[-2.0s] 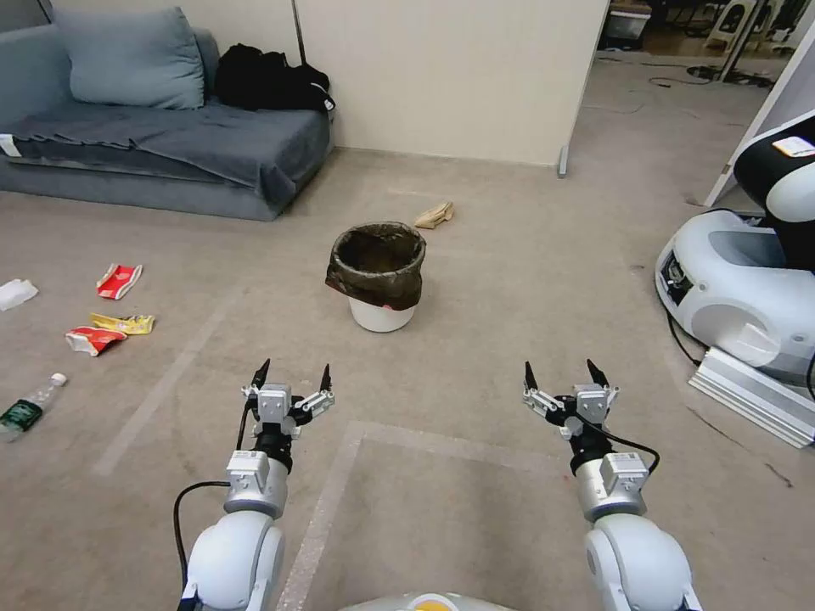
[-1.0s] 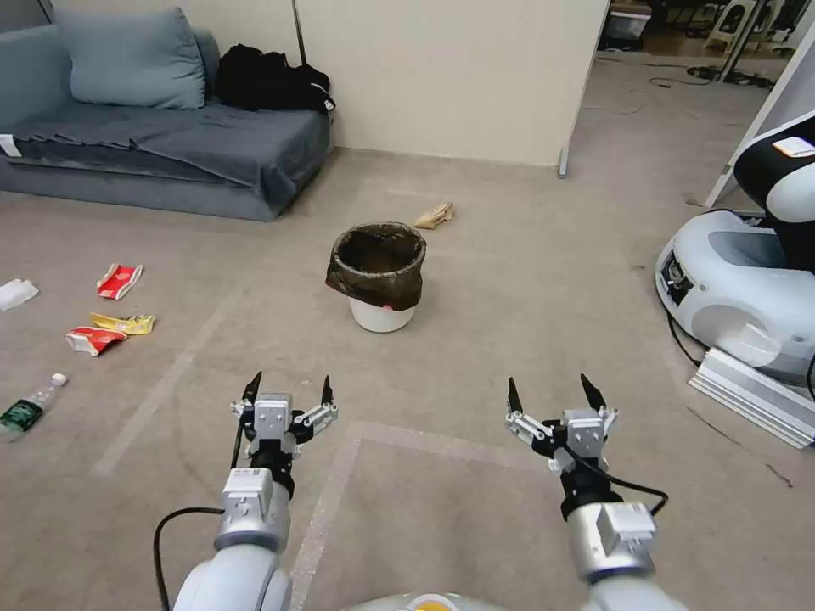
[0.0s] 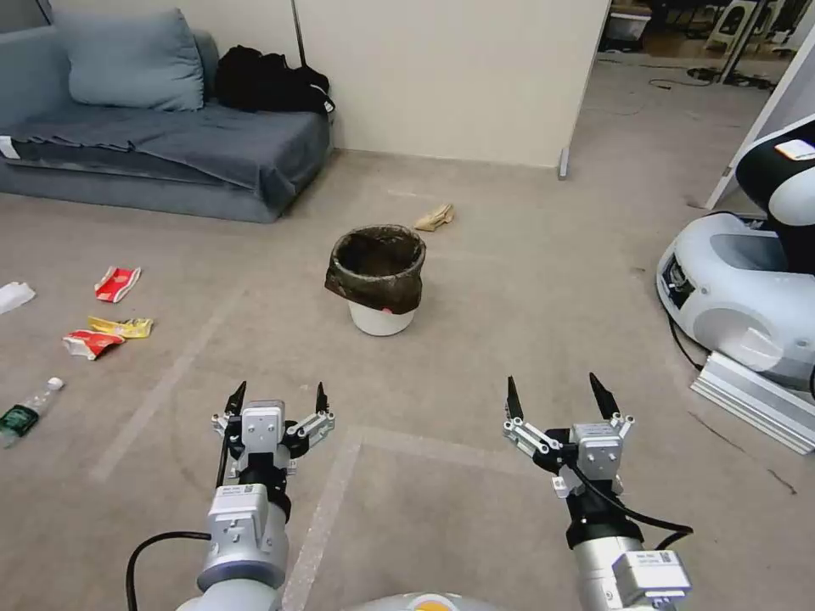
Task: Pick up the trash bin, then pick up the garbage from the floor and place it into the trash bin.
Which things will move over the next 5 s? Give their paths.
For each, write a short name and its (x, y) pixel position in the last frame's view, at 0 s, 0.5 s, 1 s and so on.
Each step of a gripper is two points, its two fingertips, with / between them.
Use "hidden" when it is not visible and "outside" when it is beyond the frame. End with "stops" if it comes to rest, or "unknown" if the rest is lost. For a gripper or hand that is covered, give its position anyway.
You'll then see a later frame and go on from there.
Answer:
white trash bin with black liner: (376, 280) (371, 316) (369, 353) (366, 386) (365, 398) (365, 398) (365, 398) (365, 398) (365, 400) (370, 404) (373, 407)
brown paper bag: (436, 218) (436, 238) (438, 259) (440, 276) (441, 283) stops
yellow snack wrapper: (121, 327) (89, 369) (58, 412) (35, 448) (25, 462) stops
robot's left gripper: (244, 385)/(318, 383) (246, 384)/(320, 382) (247, 383)/(321, 382) (248, 382)/(322, 381) (248, 381)/(322, 378) (240, 377)/(297, 361) (267, 392)/(318, 377) (278, 402)/(329, 388) (289, 407)/(328, 396) (310, 411)/(323, 407) (318, 413)/(319, 412)
robot's right gripper: (590, 377)/(512, 380) (590, 376)/(512, 379) (587, 375)/(509, 380) (582, 373)/(503, 381) (577, 371)/(499, 381) (565, 372)/(488, 383) (556, 378)/(481, 390) (547, 381)/(473, 393) (549, 380)/(474, 394) stops

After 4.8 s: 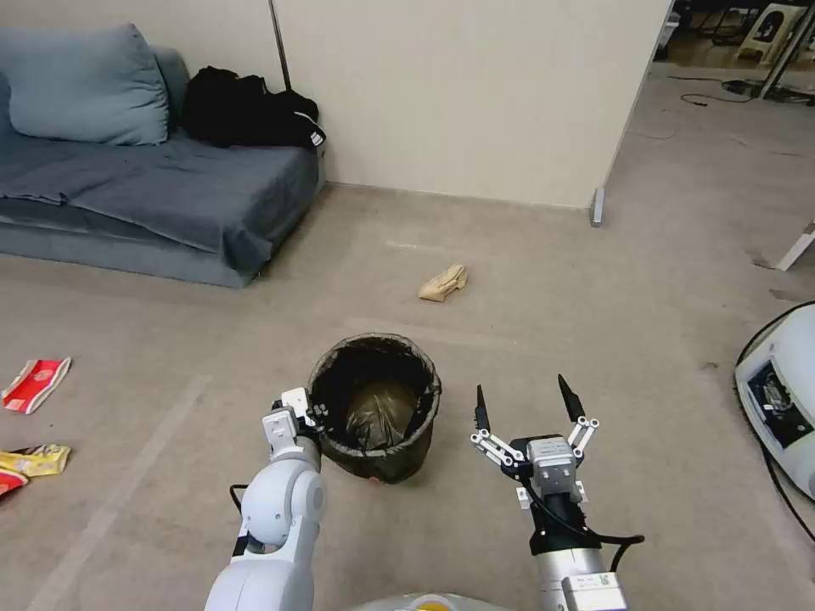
white trash bin with black liner: (374, 407) (372, 406) (352, 413) (332, 421) (320, 423) (320, 420) (321, 417) (323, 417) (318, 414) (315, 420) (315, 426)
brown paper bag: (443, 283) (441, 283) (441, 283) (441, 283) (441, 286) (444, 309) (448, 356) (449, 379) stops
yellow snack wrapper: (29, 461) (25, 462) (25, 462) (25, 462) (20, 470) (7, 520) hidden hidden hidden hidden hidden
robot's left gripper: (318, 411)/(320, 411) (312, 410)/(314, 409) (243, 391)/(244, 391) (239, 409)/(240, 409) (239, 405)/(240, 405) (242, 404)/(242, 404) (242, 403)/(243, 402) (244, 403)/(245, 402) (243, 400)/(243, 400) (234, 406)/(234, 405) (236, 413)/(236, 413)
robot's right gripper: (554, 379)/(477, 389) (554, 374)/(475, 386) (556, 372)/(476, 382) (552, 371)/(472, 383) (546, 372)/(467, 385) (543, 373)/(465, 387) (541, 373)/(462, 388) (529, 370)/(449, 391) (543, 345)/(466, 361) (525, 313)/(468, 311) (478, 346)/(433, 340)

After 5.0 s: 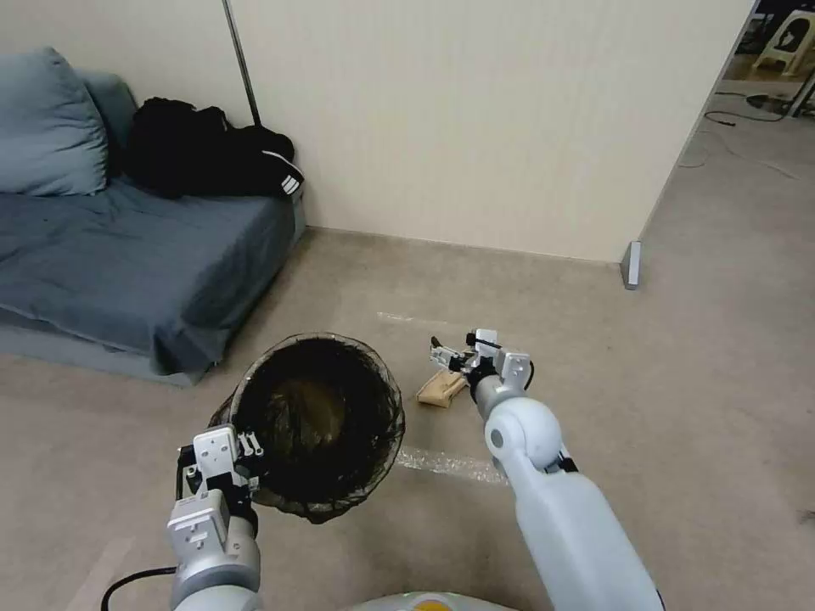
white trash bin with black liner: (315, 426) (311, 426) (318, 429) (316, 433) (317, 435) (321, 436) (324, 439) (326, 440) (326, 431) (336, 427) (342, 426)
brown paper bag: (448, 379) (448, 379) (448, 379) (448, 379) (453, 380) (459, 382) (431, 322) (383, 290) (345, 379) (333, 410) (336, 415)
robot's left gripper: (236, 413)/(236, 413) (231, 413)/(232, 413) (240, 416)/(240, 415) (239, 420)/(239, 419) (240, 421)/(240, 421) (244, 420)/(244, 420) (246, 427)/(246, 427) (254, 425)/(254, 425) (251, 416)/(252, 416) (262, 412)/(263, 412) (268, 410)/(269, 410)
robot's right gripper: (478, 346)/(433, 340) (475, 372)/(434, 364) (469, 374)/(431, 366) (480, 378)/(450, 371) (471, 382)/(461, 380) (469, 381)/(468, 381) (457, 327)/(456, 327) (392, 277)/(392, 277) (350, 375)/(350, 375) (347, 393)/(344, 396) (349, 404)/(321, 433)

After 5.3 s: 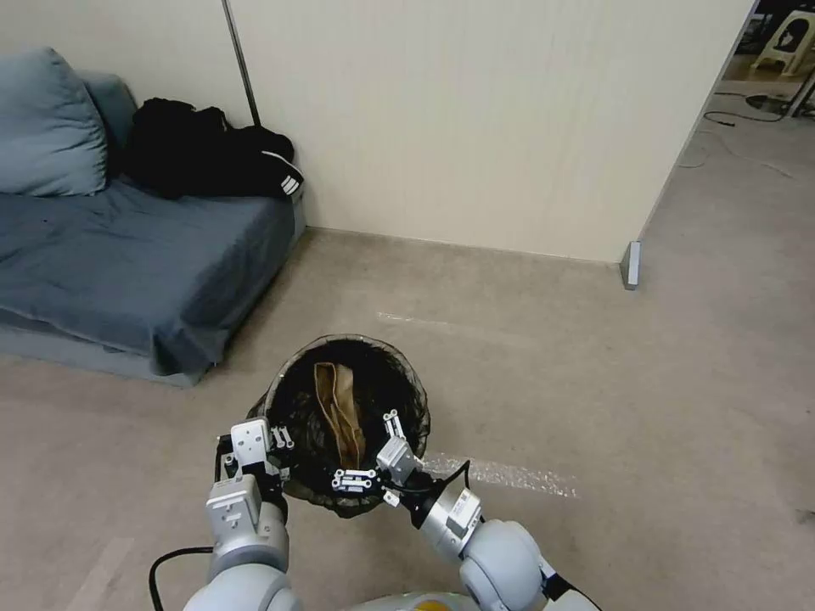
white trash bin with black liner: (345, 425) (340, 425) (330, 422) (331, 420) (332, 425) (341, 437) (345, 440) (350, 442) stops
brown paper bag: (340, 416) (331, 420) (323, 418) (323, 416) (326, 420) (336, 434) (340, 439) (343, 441) stops
yellow snack wrapper: hidden hidden hidden hidden hidden (23, 526) (132, 438) (223, 383) (303, 349) (363, 334) (404, 333)
robot's left gripper: (271, 408)/(271, 408) (268, 408)/(269, 407) (254, 407)/(255, 407) (257, 406)/(258, 406) (258, 408)/(259, 408) (269, 420)/(269, 420) (272, 425)/(273, 424) (274, 425)/(275, 425) (280, 425)/(280, 425) (278, 424)/(279, 424) (274, 418)/(275, 418)
robot's right gripper: (356, 400)/(313, 446) (436, 311)/(367, 358) (531, 334)/(455, 354) (552, 354)/(483, 365) (554, 343)/(486, 353) (551, 335)/(484, 345) (546, 337)/(479, 348) (537, 340)/(470, 354) (532, 339)/(466, 354) stops

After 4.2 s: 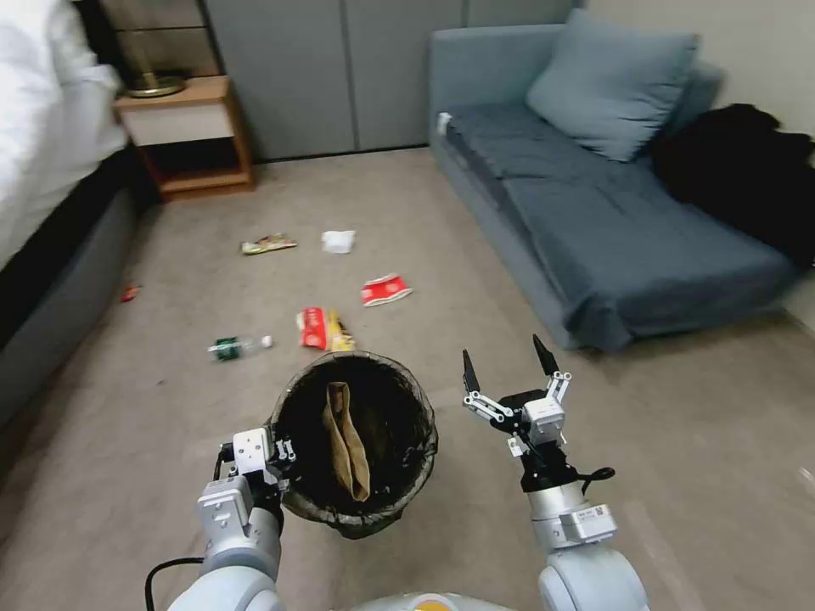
white trash bin with black liner: (354, 443) (354, 440) (353, 437) (353, 432) (352, 428) (346, 426) (344, 424) (339, 423) (331, 420) stops
brown paper bag: (346, 442) (346, 438) (345, 434) (346, 428) (346, 424) (340, 422) (338, 421) (334, 420) (327, 417) stops
yellow snack wrapper: (339, 335) (380, 333) (421, 332) (453, 331) (453, 337) (460, 378) (466, 427) (469, 454) stops
robot's left gripper: (279, 424)/(280, 424) (277, 423)/(278, 423) (279, 419)/(279, 419) (281, 410)/(282, 410) (279, 407)/(280, 407) (274, 405)/(274, 405) (270, 405)/(270, 405) (267, 405)/(268, 405) (259, 403)/(259, 403) stops
robot's right gripper: (533, 338)/(466, 353) (532, 338)/(465, 353) (529, 338)/(462, 354) (531, 337)/(464, 352) (534, 337)/(467, 352) (533, 335)/(466, 349) (533, 334)/(465, 348) (529, 329)/(462, 346) (518, 332)/(461, 339) (503, 388)/(458, 398) (507, 417)/(465, 428)

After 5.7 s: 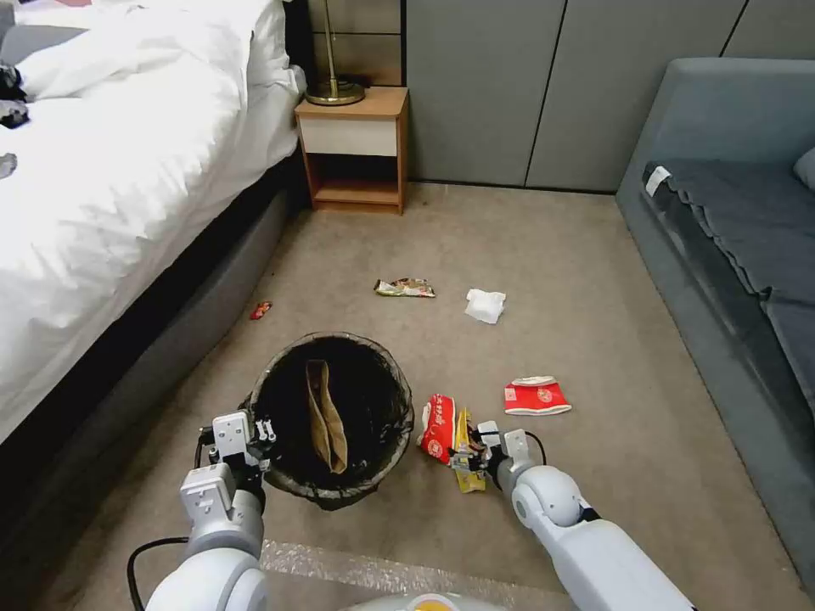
white trash bin with black liner: (331, 419) (327, 416) (327, 416) (331, 418) (336, 423) (344, 430) (348, 433) (353, 431) (356, 428) (355, 425) (347, 428)
brown paper bag: (326, 416) (323, 415) (323, 415) (326, 416) (332, 421) (339, 428) (343, 431) (347, 429) (350, 427) (352, 424) (343, 429)
yellow snack wrapper: (469, 453) (469, 453) (475, 449) (478, 433) (463, 391) (418, 351) (384, 366) (369, 396) (360, 415) (357, 421) (348, 427)
robot's left gripper: (259, 403)/(259, 403) (255, 401)/(255, 401) (255, 402)/(256, 402) (255, 401)/(255, 401) (266, 405)/(267, 405) (277, 414)/(277, 414) (282, 416)/(282, 416) (285, 413)/(285, 413) (287, 408)/(287, 408) (286, 405)/(287, 405) (277, 410)/(278, 410)
robot's right gripper: (485, 437)/(447, 448) (492, 443)/(468, 450) (479, 443)/(476, 444) (479, 442)/(479, 442) (485, 355)/(485, 355) (428, 309)/(428, 309) (381, 381)/(381, 381) (372, 393)/(371, 393) (375, 405)/(358, 420) (393, 401)/(351, 440) (469, 285)/(396, 322)

